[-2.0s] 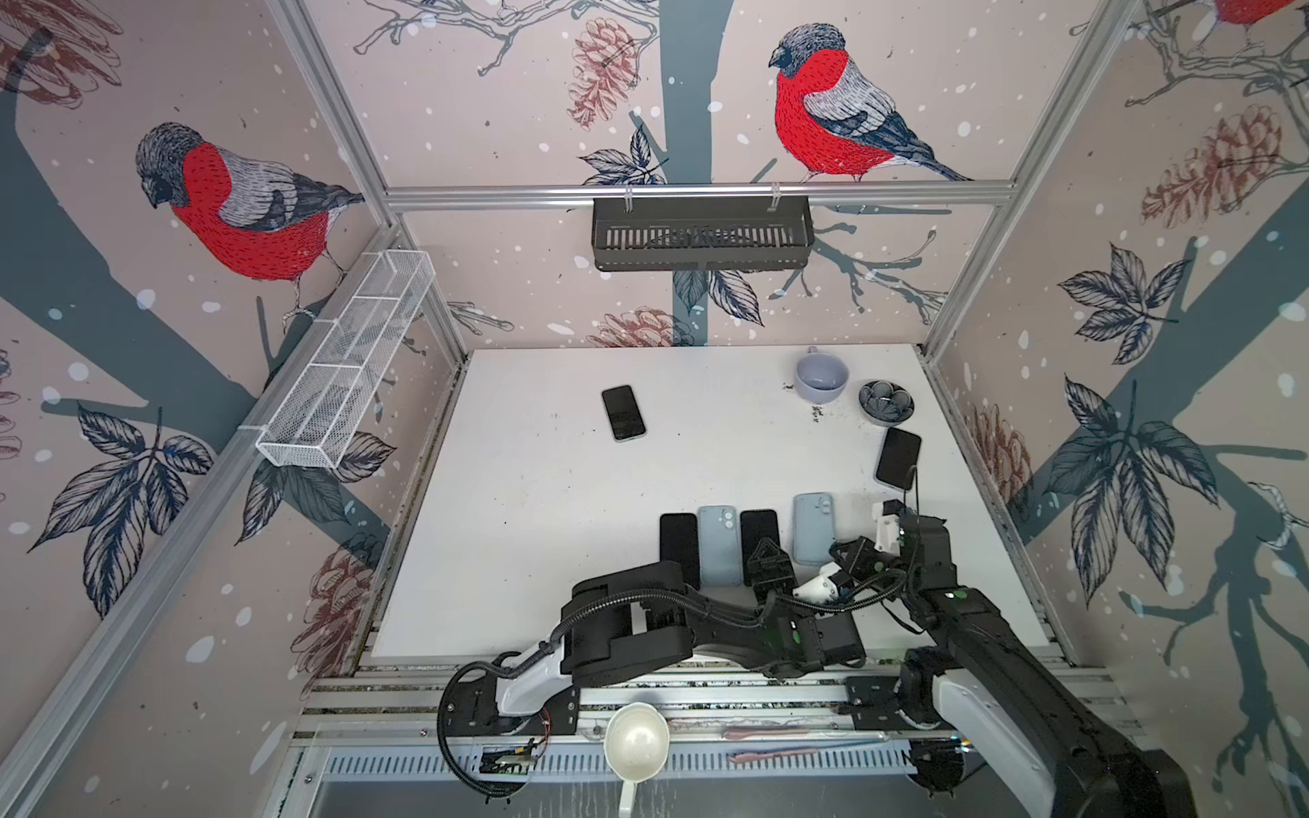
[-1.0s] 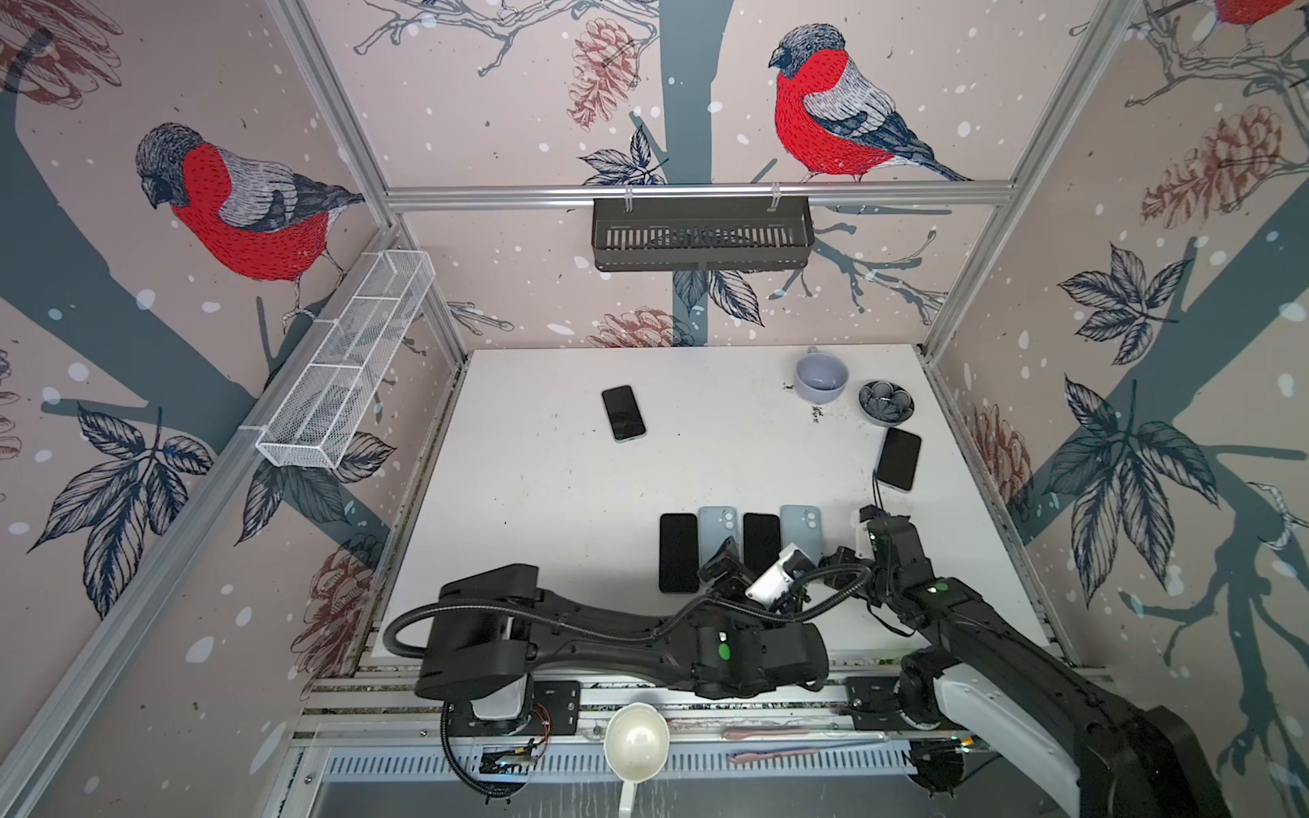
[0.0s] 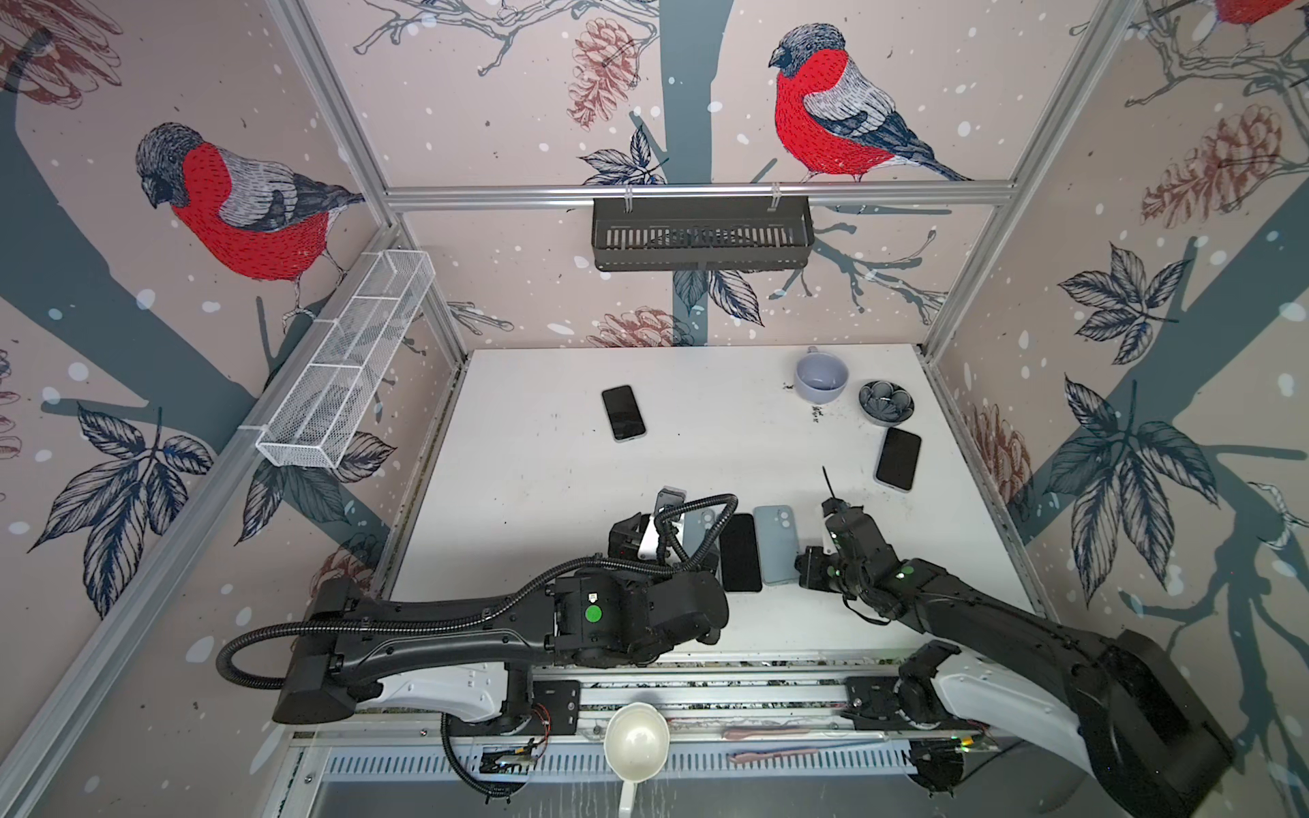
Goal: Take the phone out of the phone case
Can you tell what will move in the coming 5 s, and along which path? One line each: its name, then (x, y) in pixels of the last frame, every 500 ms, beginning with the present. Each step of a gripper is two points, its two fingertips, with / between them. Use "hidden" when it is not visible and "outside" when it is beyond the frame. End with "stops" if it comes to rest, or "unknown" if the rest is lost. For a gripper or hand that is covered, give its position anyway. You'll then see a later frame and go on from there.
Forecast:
black phone in a pale case: (624, 413) (624, 413) (624, 413) (624, 413) (624, 413) (624, 413) (624, 415) (627, 423) (631, 431) (648, 431) (669, 431)
robot's left gripper: (642, 516)/(705, 533) (628, 506)/(690, 516) (592, 483)/(649, 483) (590, 454)/(641, 449) (604, 433)/(649, 425) (600, 424)/(642, 414) (604, 413)/(642, 404) (606, 416)/(637, 410) (618, 427)/(650, 420) (630, 422)/(662, 414) (654, 420)/(688, 417)
robot's right gripper: (796, 564)/(798, 565) (777, 564)/(801, 567) (777, 541)/(818, 545) (769, 528)/(810, 526) (735, 532)/(775, 519) (715, 525)/(755, 508) (705, 524)/(745, 506) (712, 497)/(749, 484) (704, 490)/(739, 480) (696, 485)/(728, 473) (686, 482)/(714, 467)

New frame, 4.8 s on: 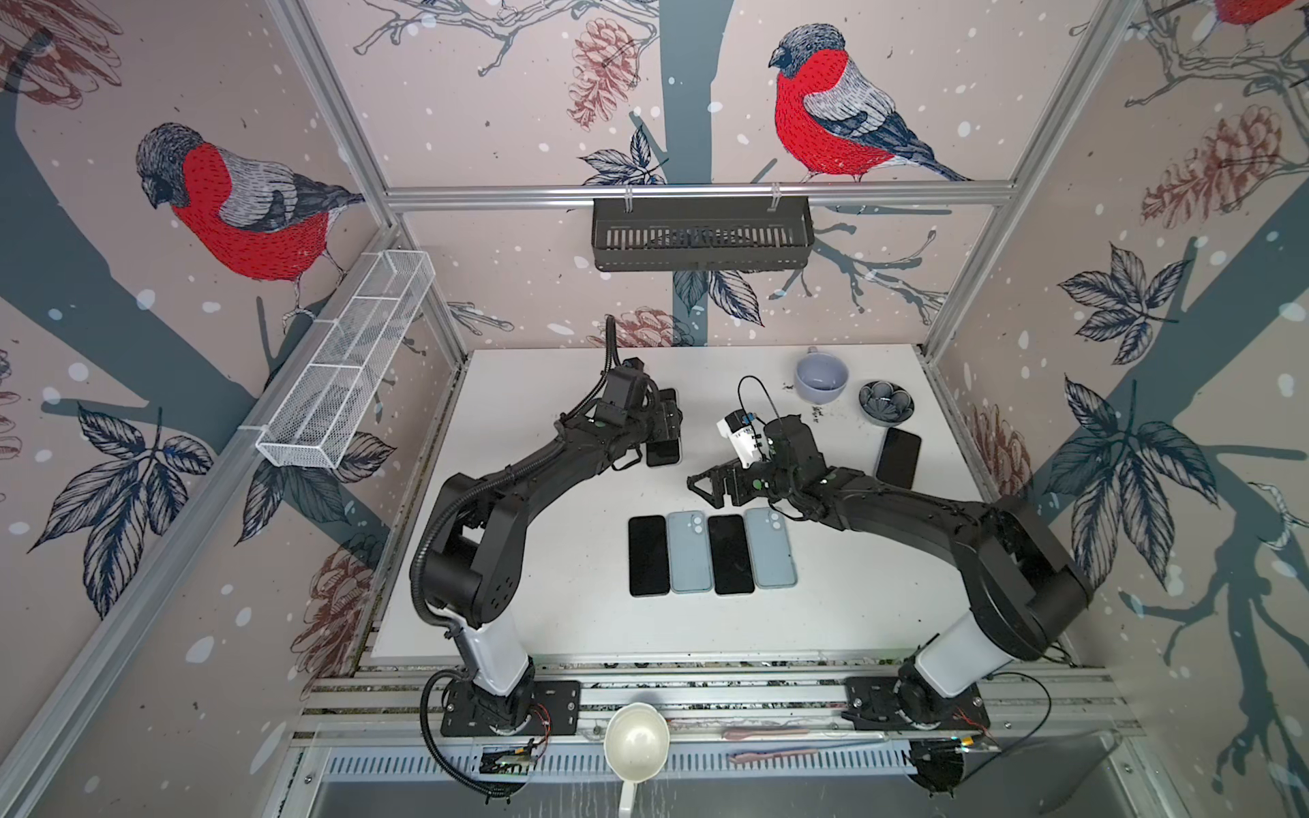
black phone in a pale case: (663, 427) (679, 436) (695, 444) (723, 461) (750, 478) (762, 496) (749, 516) (733, 529) (714, 520) (693, 505) (673, 490)
robot's left gripper: (646, 420)/(680, 415) (672, 425)/(708, 424) (680, 432)/(718, 434) (682, 440)/(722, 443) (672, 455)/(719, 474) (671, 495)/(708, 532) (700, 493)/(725, 545) (707, 511)/(720, 548) (712, 523)/(718, 543) (715, 530)/(717, 536) (665, 485)/(669, 489)
robot's right gripper: (688, 484)/(718, 471) (685, 479)/(711, 464) (694, 479)/(707, 472) (701, 482)/(704, 480) (751, 500)/(755, 498) (764, 522)/(767, 518) (748, 537)/(750, 532) (730, 561)/(731, 555) (730, 562)/(730, 556) (729, 569)/(729, 563) (752, 528)/(779, 482)

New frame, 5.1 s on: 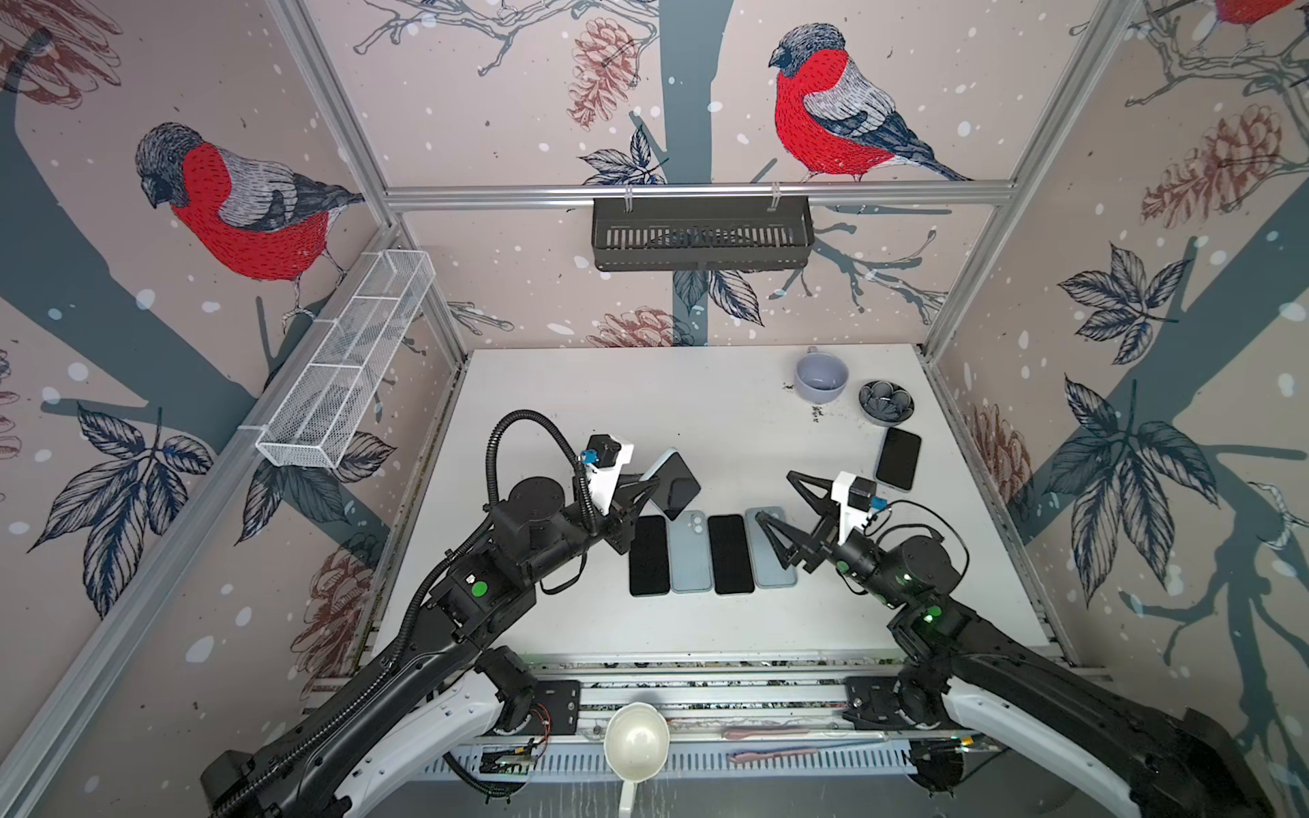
black phone in a pale case: (669, 487) (666, 470) (678, 466) (679, 472) (677, 476) (678, 473) (679, 470) (690, 466) (706, 469) stops
robot's left gripper: (655, 477)/(659, 481) (639, 460)/(643, 461) (643, 469)/(643, 468) (641, 474)/(641, 473) (637, 478)/(636, 477) (633, 478)/(632, 477) (633, 475)/(632, 475) (658, 453)/(658, 452) (671, 457)/(671, 456) stops
robot's right gripper: (758, 514)/(788, 476) (752, 490)/(776, 475) (753, 506)/(759, 494) (740, 506)/(739, 494) (728, 510)/(725, 500) (717, 512)/(715, 505) (711, 509)/(711, 507) (710, 531)/(711, 527) (745, 535)/(767, 496) (742, 534)/(747, 504) (738, 535)/(736, 509)

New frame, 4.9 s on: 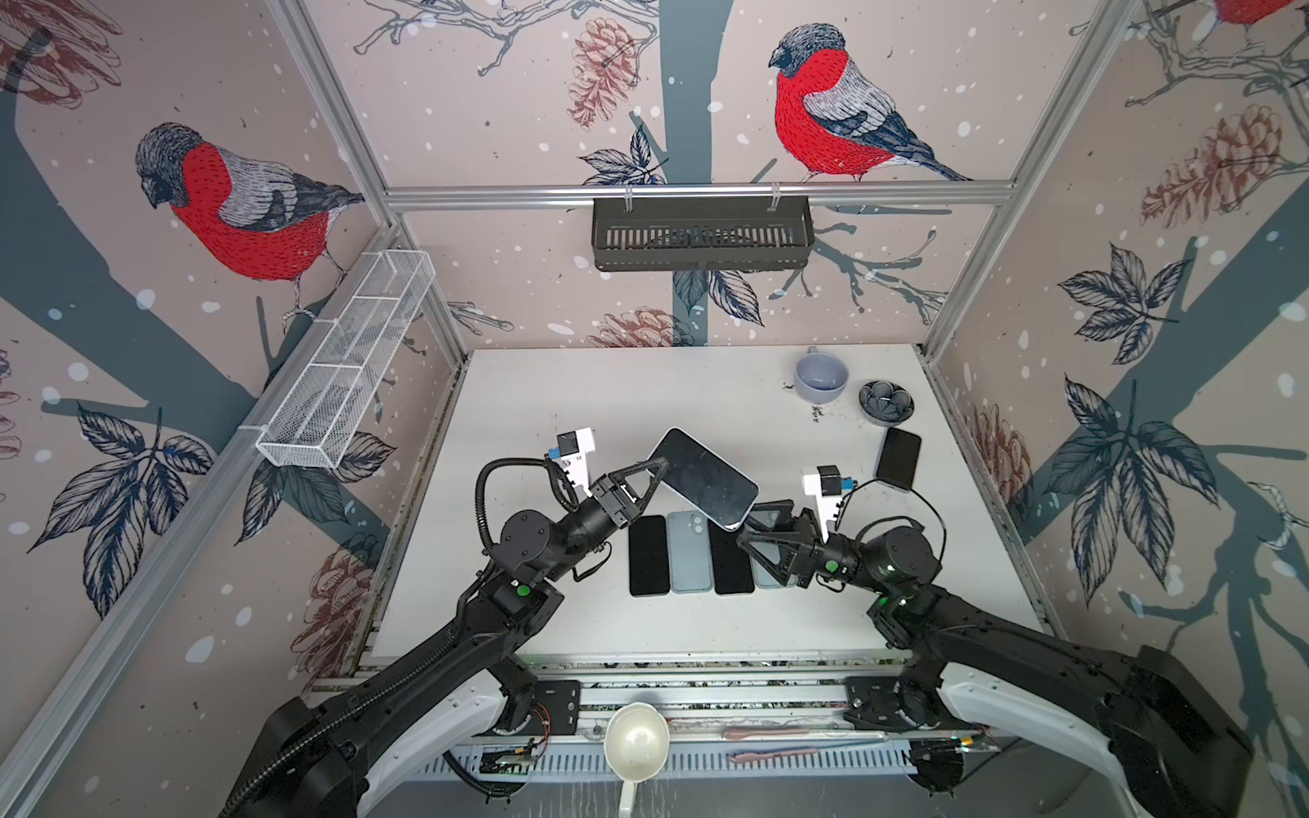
black phone in a pale case: (704, 479) (703, 476) (698, 476) (692, 478) (687, 472) (684, 460) (690, 463) (695, 465) (699, 466) (704, 468) (710, 471)
robot's left gripper: (666, 460)/(666, 459) (667, 463)/(667, 462) (668, 481)/(668, 479) (663, 485)/(664, 483) (659, 487)/(659, 485) (648, 469)/(647, 467) (652, 470)/(651, 468) (662, 473)/(661, 471) (664, 473)/(663, 471) stops
robot's right gripper: (739, 536)/(738, 510) (729, 519)/(733, 500) (725, 503)/(742, 488) (736, 501)/(769, 486) (736, 510)/(774, 494) (727, 533)/(766, 511) (751, 510)/(783, 484) (739, 512)/(762, 486) (743, 510)/(765, 483) (750, 508)/(770, 484) (753, 506)/(768, 485)

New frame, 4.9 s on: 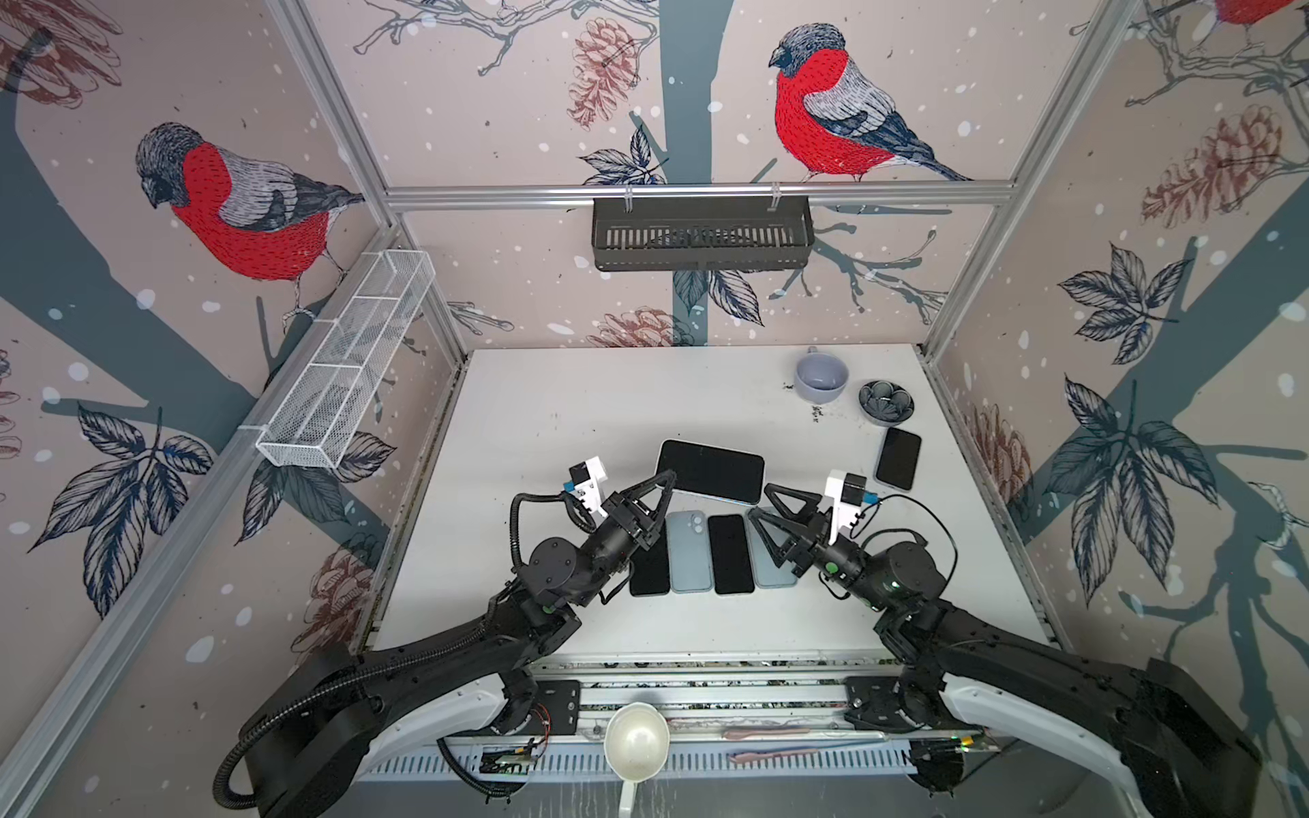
robot's right gripper: (752, 510)/(766, 487) (757, 515)/(766, 489) (753, 512)/(756, 498) (752, 509)/(754, 496) (752, 503)/(753, 502) (758, 535)/(760, 505) (761, 538)/(764, 505) (754, 524)/(753, 509) (747, 515)/(746, 512) (742, 521)/(743, 513) (761, 522)/(778, 498)

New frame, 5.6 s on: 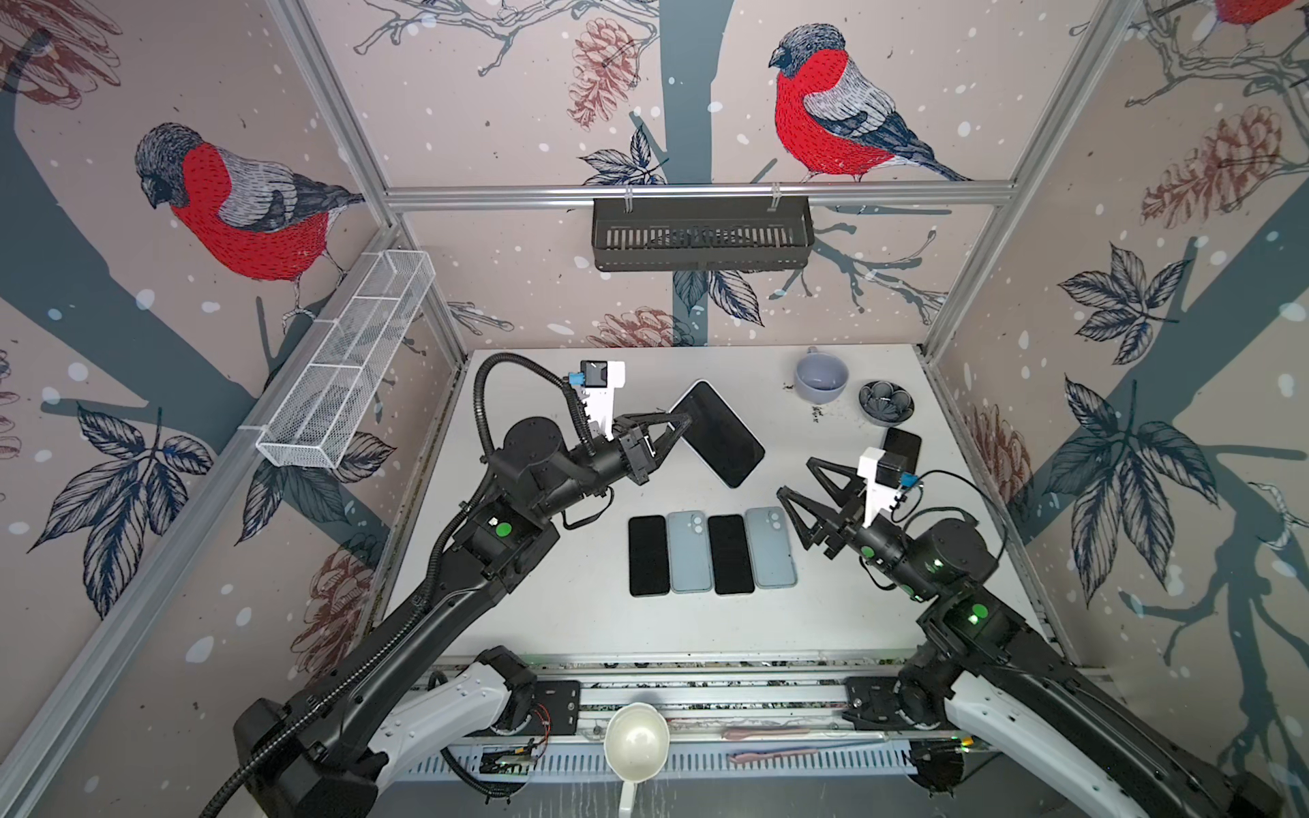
black phone in a pale case: (718, 434) (699, 485) (704, 513) (708, 513) (713, 513) (715, 510) (711, 487) (698, 451) (688, 429) (674, 393) (663, 395)
robot's left gripper: (686, 415)/(689, 416) (685, 471)/(688, 476) (693, 497)/(695, 503) (697, 495)/(698, 501) (699, 491)/(701, 497) (712, 486)/(713, 492) (732, 456)/(734, 462) (699, 416)/(700, 421) (684, 395)/(683, 400) (655, 346)/(654, 347) (642, 366)/(641, 364)
robot's right gripper: (779, 489)/(807, 462) (742, 516)/(764, 473) (735, 540)/(739, 497) (732, 547)/(731, 511) (728, 541)/(728, 526) (725, 548)/(724, 540) (718, 518)/(718, 515) (730, 505)/(732, 469) (718, 489)/(717, 450) (708, 478)/(721, 435) (710, 440)/(728, 433)

